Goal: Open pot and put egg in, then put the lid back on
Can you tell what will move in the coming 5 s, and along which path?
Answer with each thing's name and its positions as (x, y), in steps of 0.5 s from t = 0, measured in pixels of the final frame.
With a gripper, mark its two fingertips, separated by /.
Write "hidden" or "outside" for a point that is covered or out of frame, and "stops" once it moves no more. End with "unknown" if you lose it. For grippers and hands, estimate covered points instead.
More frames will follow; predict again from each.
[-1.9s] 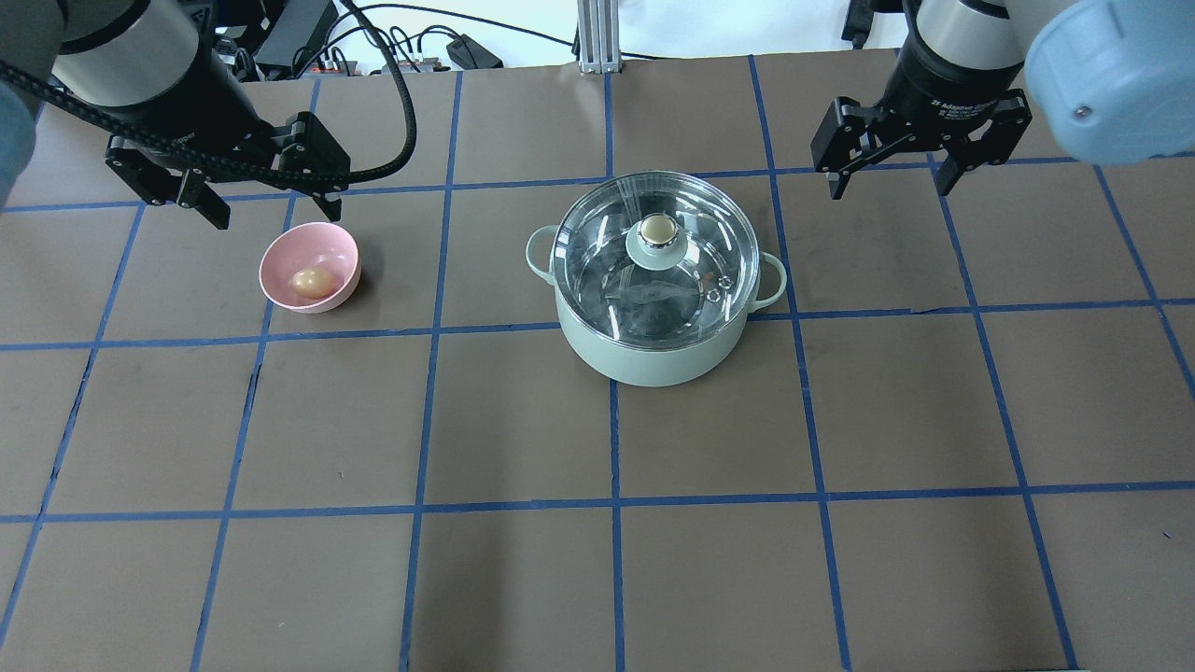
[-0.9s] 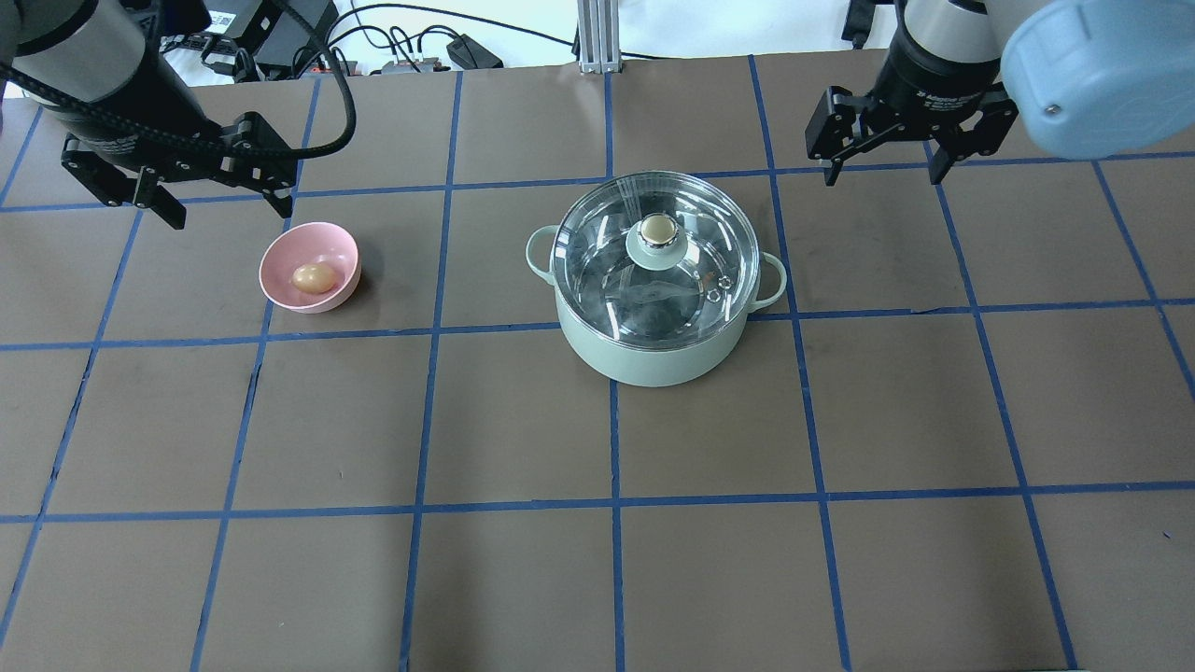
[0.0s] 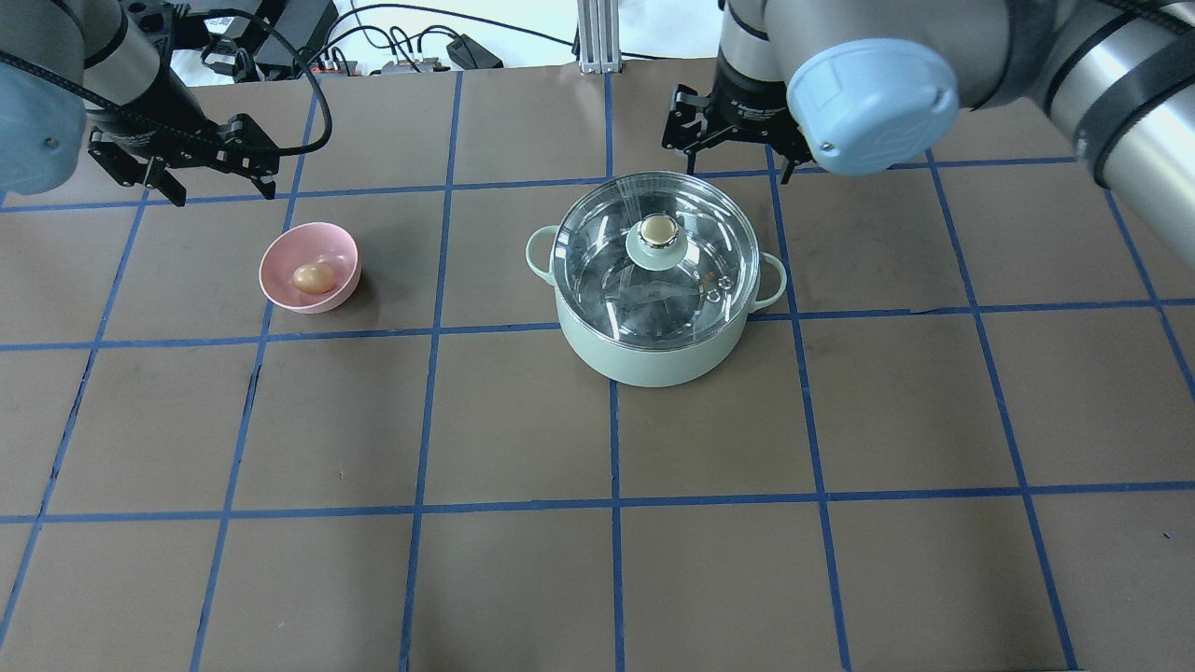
glass pot lid: (655, 259) (655, 259) (655, 259) (656, 259) (661, 257) (675, 240) (742, 207) (832, 175) (884, 165) stops
robot's left gripper: (179, 213)/(259, 196) (199, 235)/(271, 208) (217, 242)/(287, 238) (234, 230)/(289, 251) (260, 211)/(301, 246) (272, 203)/(306, 244) (274, 235)/(299, 280) (283, 249)/(305, 294) (291, 257)/(311, 301) (298, 262)/(317, 305) (303, 268)/(322, 308)
robot's right gripper: (674, 187)/(756, 198) (632, 225)/(710, 233) (628, 239)/(705, 246) (629, 248)/(701, 254) (643, 248)/(684, 252) (644, 229)/(686, 232) (701, 189)/(746, 188) (813, 166)/(859, 159) (873, 157)/(917, 146) stops

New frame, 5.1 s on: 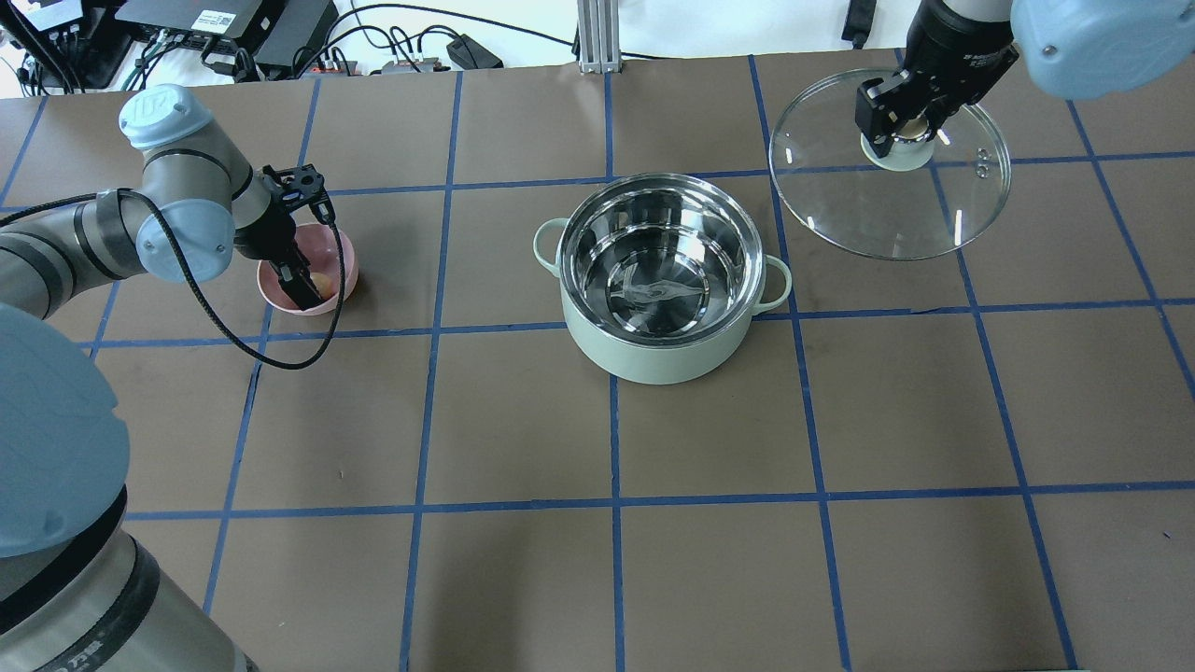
brown egg: (317, 286) (312, 286) (306, 286) (296, 282) (274, 266) (255, 238) (274, 208) (307, 190) (446, 195) (535, 206) (583, 225)
robot's left gripper: (304, 268)/(322, 309) (315, 272)/(328, 300) (319, 271)/(331, 294) (308, 267)/(321, 288) (280, 246)/(296, 268) (258, 215)/(280, 238) (276, 190)/(306, 212) (325, 170)/(360, 184) (430, 186)/(471, 189) (529, 208)/(571, 199) (595, 235)/(633, 229)

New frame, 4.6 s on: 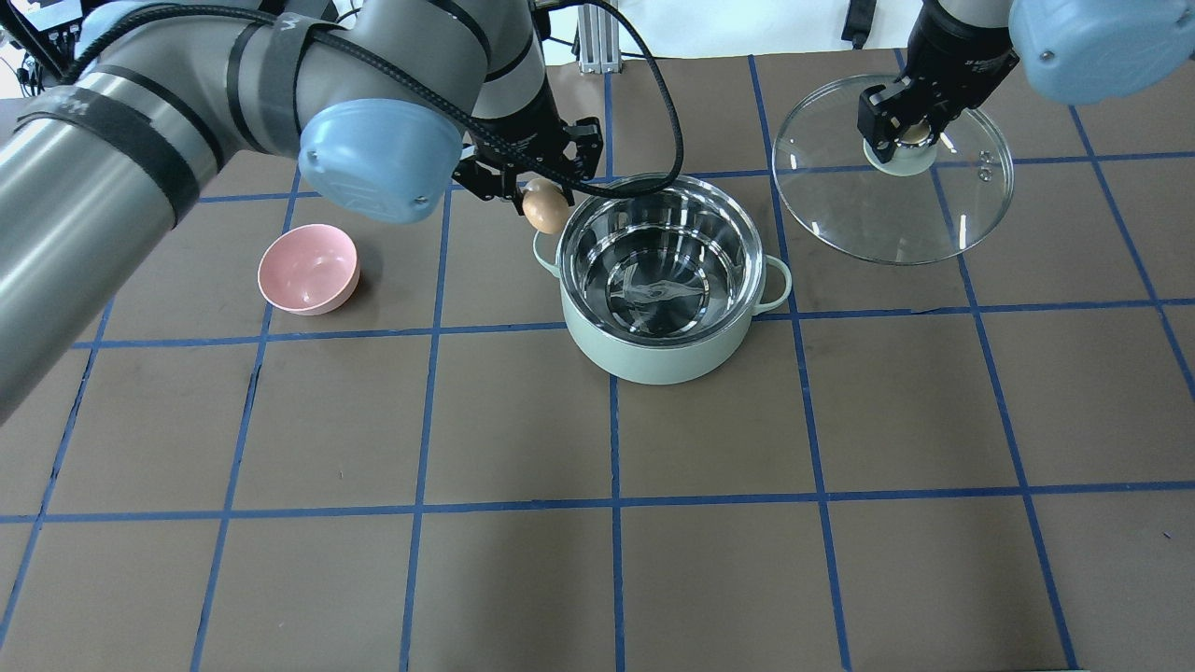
brown egg: (545, 207) (589, 228) (632, 248) (648, 264) (653, 276) (655, 285) (662, 279) (661, 287) (658, 294) (657, 300) (658, 305)
robot's left gripper: (538, 211)/(580, 201) (603, 237)/(642, 232) (627, 253)/(664, 251) (632, 265)/(668, 263) (634, 273)/(669, 271) (638, 282)/(672, 281) (645, 277)/(679, 275) (644, 284)/(678, 281) (638, 300)/(672, 297) (634, 302)/(675, 299) (631, 295)/(680, 291)

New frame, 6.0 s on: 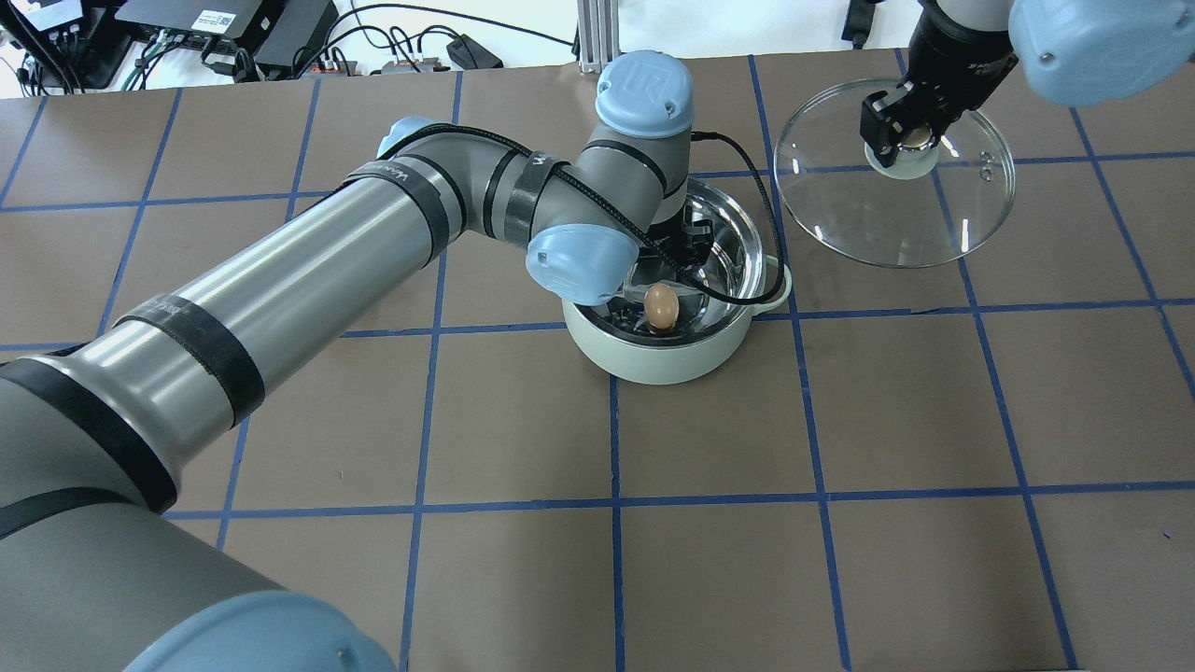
glass pot lid: (894, 172) (894, 173) (894, 174) (894, 177) (887, 177) (797, 202) (701, 228) (662, 247) stops
robot's left gripper: (622, 276)/(676, 273) (622, 268)/(676, 265) (616, 249)/(681, 244) (600, 228)/(669, 224) (489, 170)/(565, 166) (350, 147)/(431, 140) (277, 155)/(349, 149) (212, 140)/(315, 135) (204, 143)/(307, 137) (210, 151)/(312, 145) (226, 152)/(326, 144)
robot's right gripper: (883, 169)/(923, 152) (883, 168)/(923, 151) (882, 171)/(923, 154) (882, 172)/(922, 156) (858, 172)/(901, 159) (755, 185)/(800, 176) (671, 210)/(714, 204) (643, 233)/(685, 227) (642, 241)/(682, 235) stops

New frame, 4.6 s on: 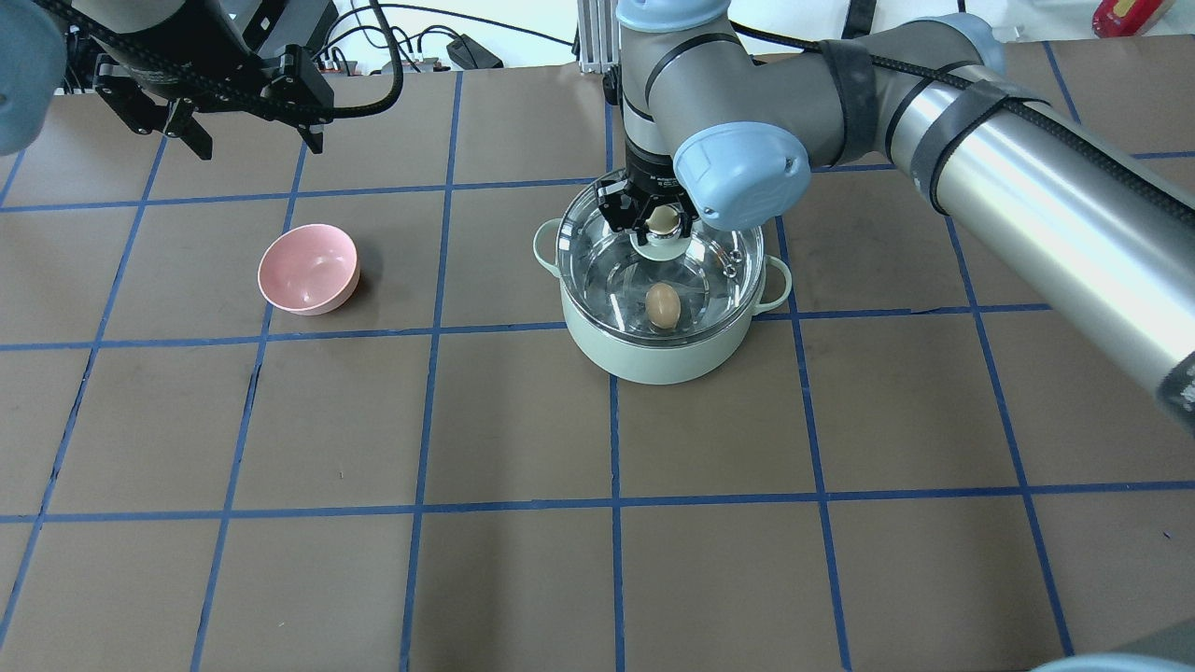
robot's left gripper: (213, 151)/(315, 145) (230, 153)/(330, 144) stops
robot's right gripper: (642, 245)/(682, 238) (641, 245)/(682, 239) (643, 253)/(683, 246) (644, 254)/(684, 247) (643, 254)/(683, 247) (642, 255)/(682, 248) (643, 256)/(682, 247) (631, 244)/(706, 227) (641, 233)/(719, 215) (736, 177)/(819, 167) (862, 171)/(958, 167)

